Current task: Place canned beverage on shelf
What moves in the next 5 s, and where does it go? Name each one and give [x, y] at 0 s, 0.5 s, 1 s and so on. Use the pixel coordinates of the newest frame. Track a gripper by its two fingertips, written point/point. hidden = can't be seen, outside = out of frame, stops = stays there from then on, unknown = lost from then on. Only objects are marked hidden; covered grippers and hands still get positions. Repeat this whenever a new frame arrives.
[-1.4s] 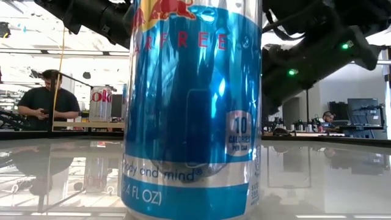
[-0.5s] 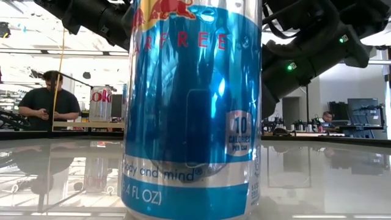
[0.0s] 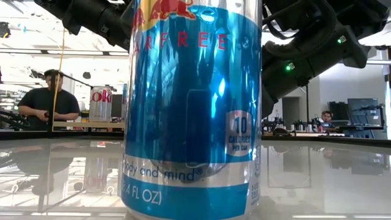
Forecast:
robot's left gripper: [185, 69]/[186, 58] [182, 57]/[182, 48] [155, 46]/[156, 39] [148, 58]/[149, 54] [152, 69]/[152, 64] [153, 74]/[153, 70] [152, 75]/[153, 70] [154, 73]/[155, 67] [155, 57]/[156, 49] [145, 61]/[142, 51] [138, 79]/[137, 75]

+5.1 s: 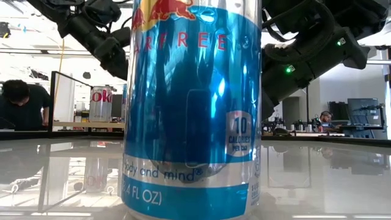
robot's left gripper: [138, 82]/[137, 79] [145, 87]/[145, 87] [145, 87]/[145, 87] [147, 85]/[147, 85] [150, 78]/[150, 78] [146, 33]/[146, 33] outside outside outside outside outside
robot's right gripper: [207, 124]/[207, 124] [206, 124]/[207, 124] [206, 124]/[207, 124] [206, 124]/[207, 124] [206, 124]/[206, 124] [206, 124]/[206, 124] [205, 124]/[205, 124] [204, 124]/[205, 123] [208, 127]/[209, 127] [216, 133]/[216, 133] [217, 134]/[217, 134]

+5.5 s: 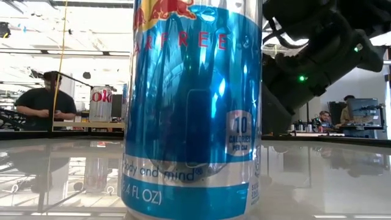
blue Red Bull can: [193, 101] [176, 63] [152, 5] [126, 44] [122, 76] [123, 93] [124, 97] [124, 99] stops
robot's left gripper: outside outside outside [132, 23]/[129, 17] [130, 55]/[129, 52] [133, 73]/[131, 71] [134, 82]/[132, 79] [131, 86]/[129, 83] [130, 87]/[129, 85] stops

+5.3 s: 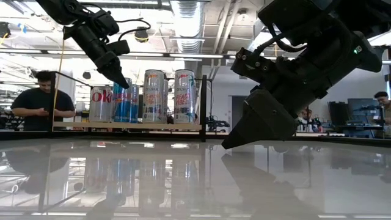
robot's left gripper: [127, 88]/[127, 87] [128, 88]/[127, 88] [130, 75]/[130, 74] [129, 24]/[119, 1] outside outside outside outside outside outside outside

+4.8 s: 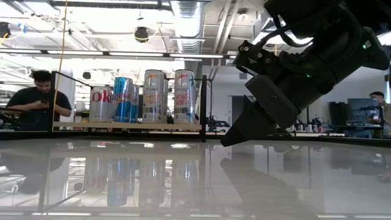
silver Diet Coke can: hidden hidden hidden hidden hidden [5, 35] [53, 42] [82, 57] [81, 76] [85, 91] [88, 98]
robot's left gripper: outside outside outside outside outside outside [69, 13]/outside [91, 39]/[80, 32] [92, 54]/[84, 49] [95, 70]/[87, 67] [96, 84]/[88, 80]
robot's right gripper: [222, 142]/[223, 141] [222, 142]/[223, 141] [222, 141]/[222, 141] [222, 141]/[222, 141] [222, 141]/[222, 141] [222, 141]/[222, 141] [222, 141]/[222, 141] [222, 142]/[223, 142] [217, 141]/[218, 141] [214, 145]/[214, 145] [215, 147]/[216, 146]

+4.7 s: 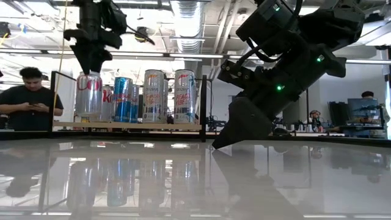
robot's left gripper: [96, 77]/[88, 73] [96, 84]/[88, 81] [95, 85]/[87, 81] [93, 85]/[82, 81] [92, 84]/[81, 81] [93, 84]/[81, 81] [92, 84]/[82, 81] [94, 84]/[83, 81] [94, 83]/[81, 80] [97, 83]/[83, 80] [99, 83]/[85, 80]

